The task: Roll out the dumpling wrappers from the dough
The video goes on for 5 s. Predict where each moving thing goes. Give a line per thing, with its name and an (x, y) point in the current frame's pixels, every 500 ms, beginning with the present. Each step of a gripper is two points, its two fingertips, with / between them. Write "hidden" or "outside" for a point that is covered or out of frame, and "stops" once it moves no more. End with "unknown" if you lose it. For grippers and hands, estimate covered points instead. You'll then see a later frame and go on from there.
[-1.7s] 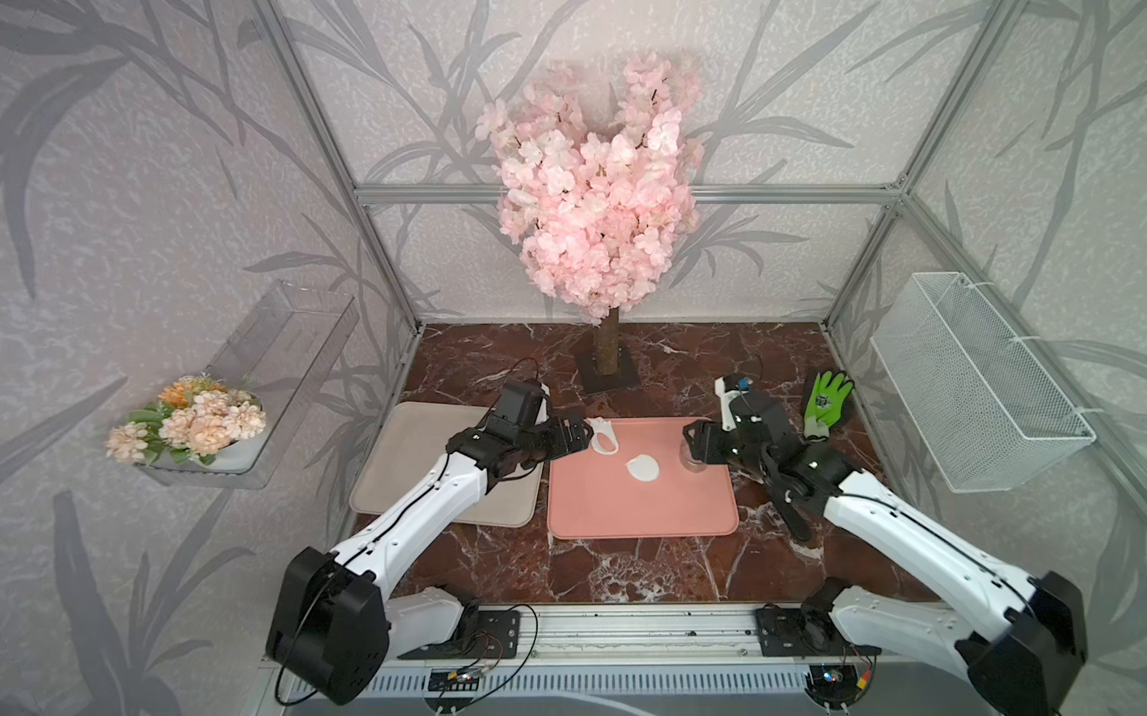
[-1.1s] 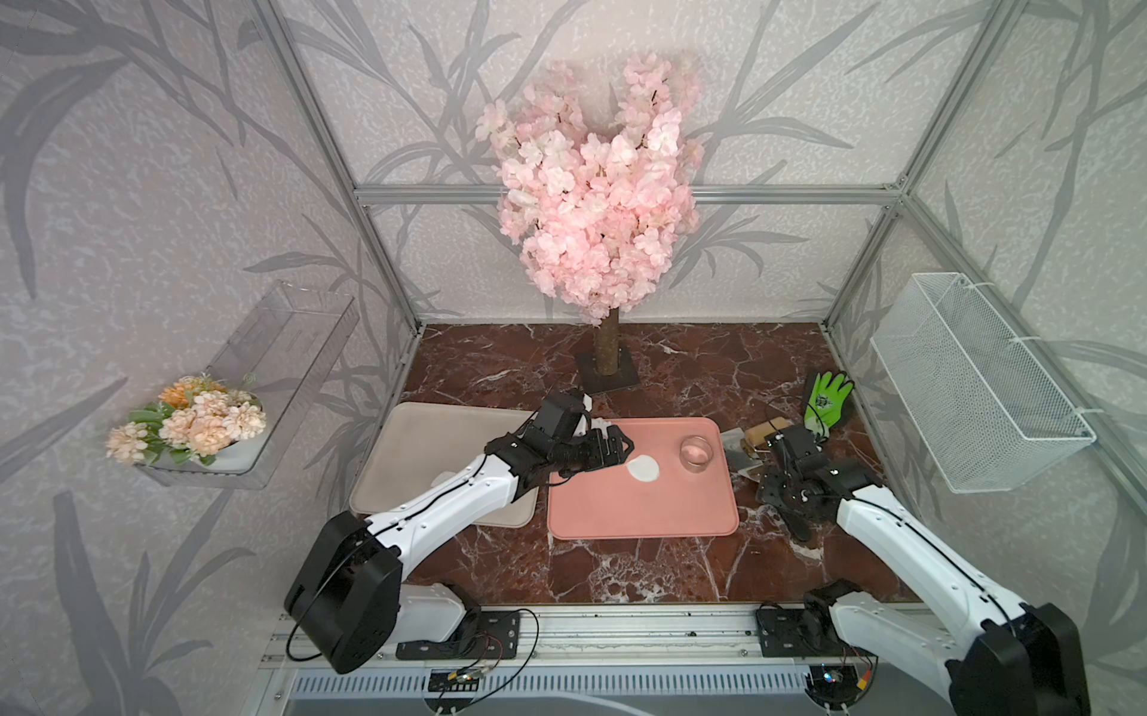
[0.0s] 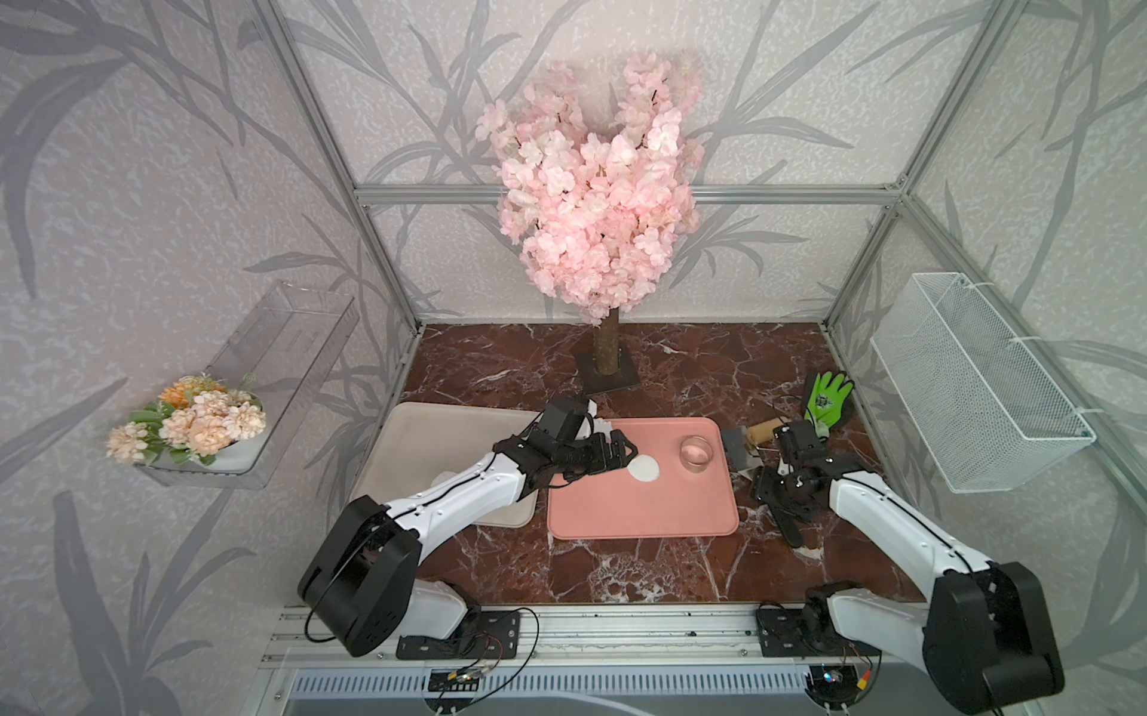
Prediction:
metal spatula with black handle: (760, 483) (761, 483) (762, 483) (763, 483) (756, 483) (757, 482) (758, 482) (761, 480) (761, 471) (739, 471) (709, 481)
robot's right gripper: (751, 494)/(784, 508) (763, 494)/(799, 510) (749, 492)/(781, 508) (763, 488)/(798, 505) (748, 487)/(780, 505) (744, 504)/(774, 516) (753, 512)/(775, 520) (752, 513)/(768, 518) (752, 504)/(769, 509) (743, 493)/(760, 496) (718, 513)/(734, 511)

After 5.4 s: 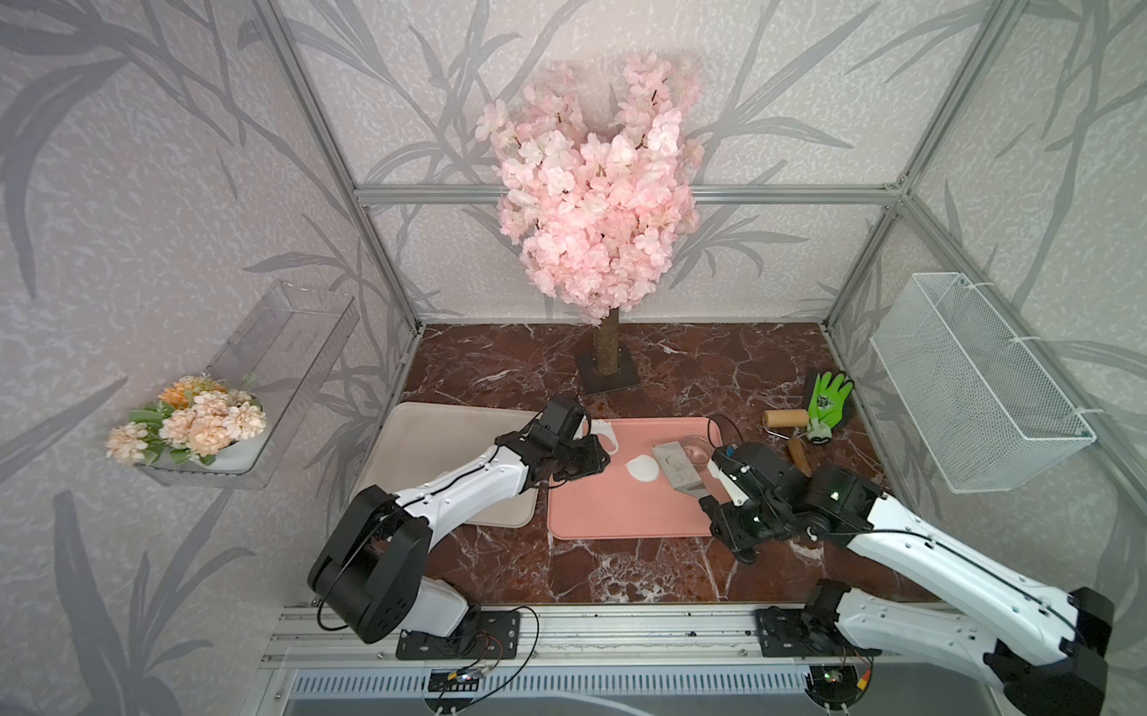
metal spatula with black handle: (701, 494) (698, 505) (696, 516) (694, 526) (686, 519) (678, 512) (671, 505) (664, 495) (657, 485) (659, 481) (662, 477)
round white dumpling wrapper: (643, 467) (643, 467) (643, 467) (643, 467) (643, 461) (642, 454) (641, 448) (637, 443) (633, 438) (637, 433) (641, 429)
robot's left gripper: (598, 462)/(610, 458) (594, 493)/(600, 491) stops
robot's right gripper: (713, 532)/(728, 526) (715, 557)/(730, 550) (716, 564)/(731, 557) (709, 560)/(724, 551) (699, 550)/(714, 543) (683, 543)/(698, 537) (680, 537)/(695, 532) (675, 528)/(690, 523) (665, 518)/(680, 514) (658, 511)/(672, 507) (660, 507)/(674, 504)

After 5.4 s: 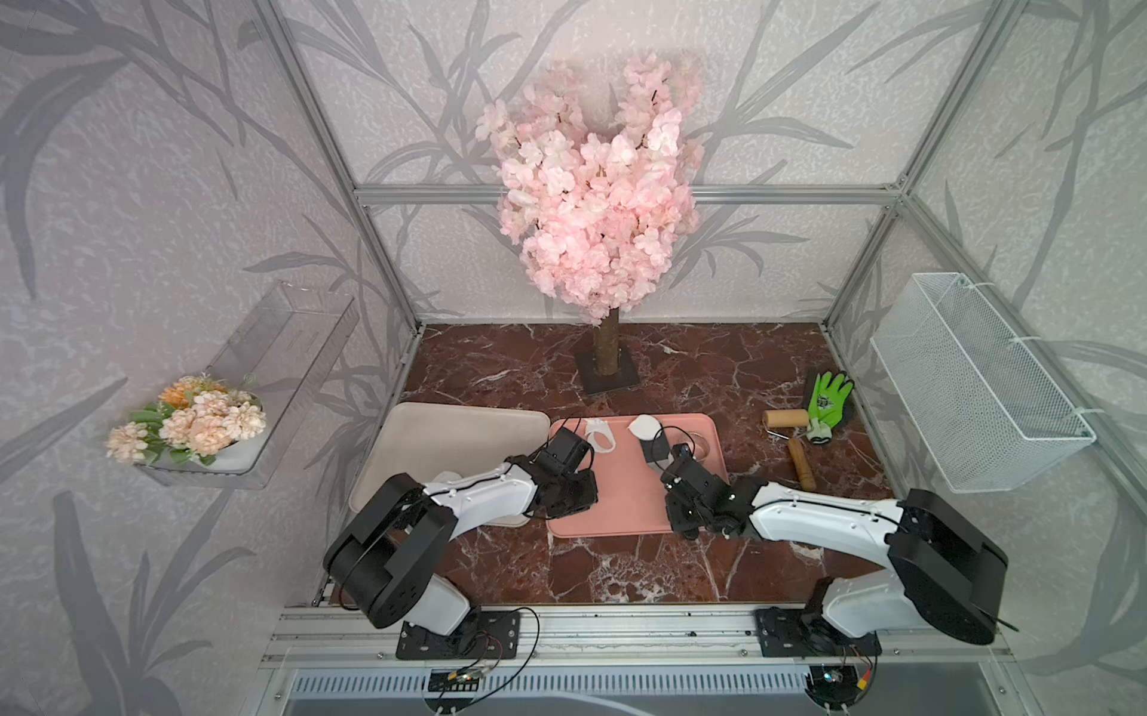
metal spatula with black handle: (665, 474) (660, 465) (631, 455) (579, 458) (545, 467) (535, 466) (540, 461) (549, 458) (561, 447) (571, 441) (573, 425)
round white dumpling wrapper: (645, 426) (634, 419) (602, 412) (539, 422) (504, 445) (495, 448) (499, 444) (504, 440) (505, 430) (511, 419) (514, 413)
robot's left gripper: (591, 500)/(592, 499) (589, 486)/(589, 486) (544, 465)/(547, 463) (485, 475)/(495, 465) (464, 483)/(474, 472) (459, 489)/(469, 477) (461, 491)/(472, 478) (461, 493)/(474, 478) (466, 490)/(480, 474) (468, 486)/(482, 469) (468, 481)/(481, 464)
robot's right gripper: (670, 507)/(684, 503) (666, 504)/(680, 499) (645, 495)/(659, 487) (594, 492)/(607, 482) (564, 496)/(574, 483) (565, 484)/(572, 468) (571, 478)/(575, 462) (580, 468)/(583, 454) (588, 455)/(592, 441) (603, 457)/(608, 443) (602, 457)/(610, 443)

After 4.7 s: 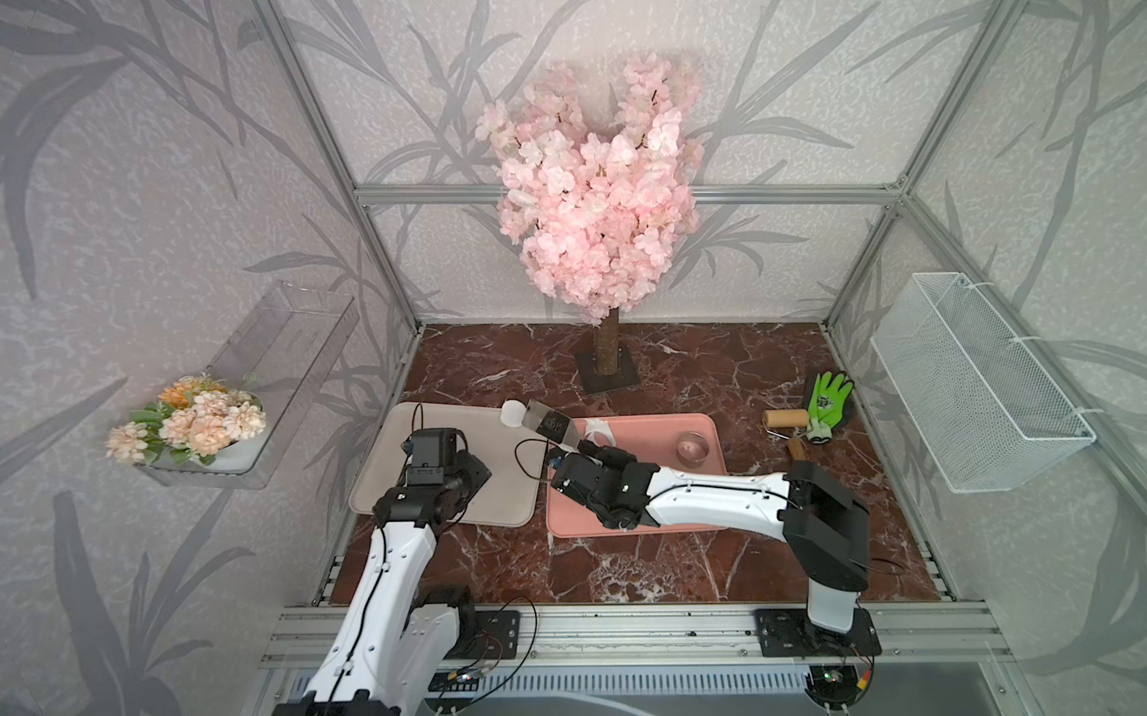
metal spatula with black handle: (573, 440) (573, 415) (570, 410) (563, 410) (563, 414) (562, 419) (560, 421) (556, 421) (553, 423) (557, 421) (561, 414)
robot's right gripper: (604, 462)/(610, 447) (598, 438)/(606, 424) (592, 428)/(599, 415) (586, 427)/(592, 414) (586, 429)/(592, 416) (582, 438)/(587, 425) (579, 434)/(584, 421) (574, 435)/(579, 421) (573, 436)/(578, 422) (579, 432)/(585, 419) (580, 431)/(586, 417)

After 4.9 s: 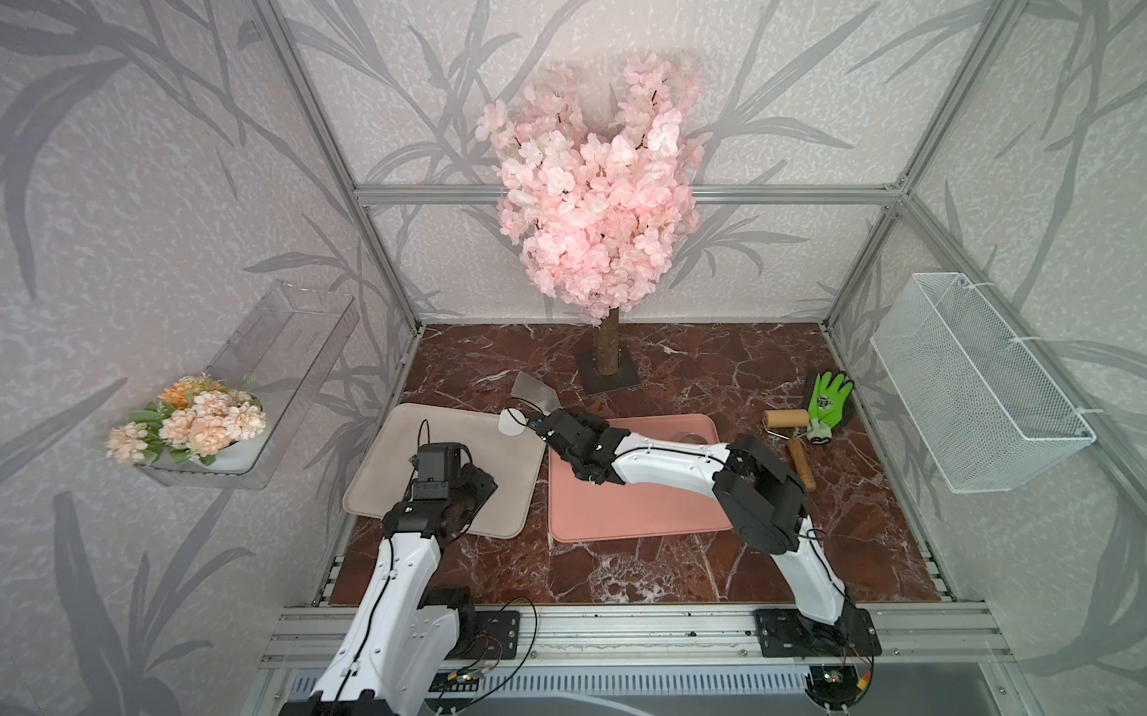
metal spatula with black handle: (561, 412) (560, 418) (557, 421) (554, 433) (551, 450) (553, 456) (553, 449) (549, 450) (542, 456) (536, 457) (531, 458)
round white dumpling wrapper: (513, 421) (513, 421) (511, 422) (508, 427) (504, 434) (505, 438) (506, 433) (503, 440) (498, 450) (491, 458) (486, 470)
robot's right gripper: (580, 429)/(586, 416) (580, 434)/(586, 420) (578, 436)/(584, 423) (572, 446)/(578, 432) (570, 466)/(575, 452) (572, 476)/(578, 461) (576, 465)/(579, 450) (580, 456)/(581, 442) (576, 466)/(575, 453) (567, 473)/(565, 461) (568, 464)/(565, 453)

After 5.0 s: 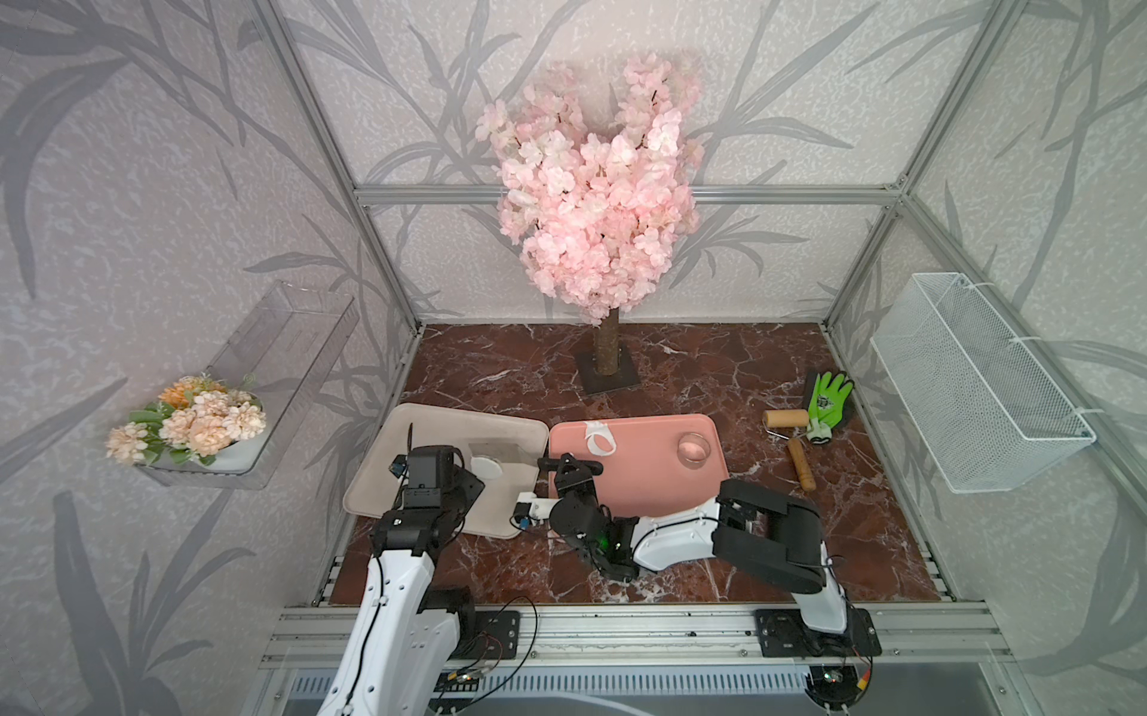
metal spatula with black handle: (530, 458) (556, 430) (582, 412) (656, 428) (742, 446) (765, 459) (754, 467) stops
robot's left gripper: (459, 495)/(472, 476) (460, 495)/(472, 476) (475, 488)/(487, 471) (516, 492)/(532, 476) (553, 495)/(575, 480) (561, 489)/(585, 474) (561, 488)/(585, 472) (540, 481)/(572, 459) (445, 412)/(491, 394) (437, 427)/(482, 413) (442, 421)/(488, 410)
robot's right gripper: (568, 463)/(566, 452) (587, 438)/(586, 428) (614, 434)/(621, 421) (666, 464)/(680, 453) (749, 486)/(767, 486) (756, 494)/(774, 497) (746, 493)/(763, 495) (732, 461)/(777, 469) (764, 408)/(814, 419) (768, 428)/(816, 436) (761, 411)/(807, 417)

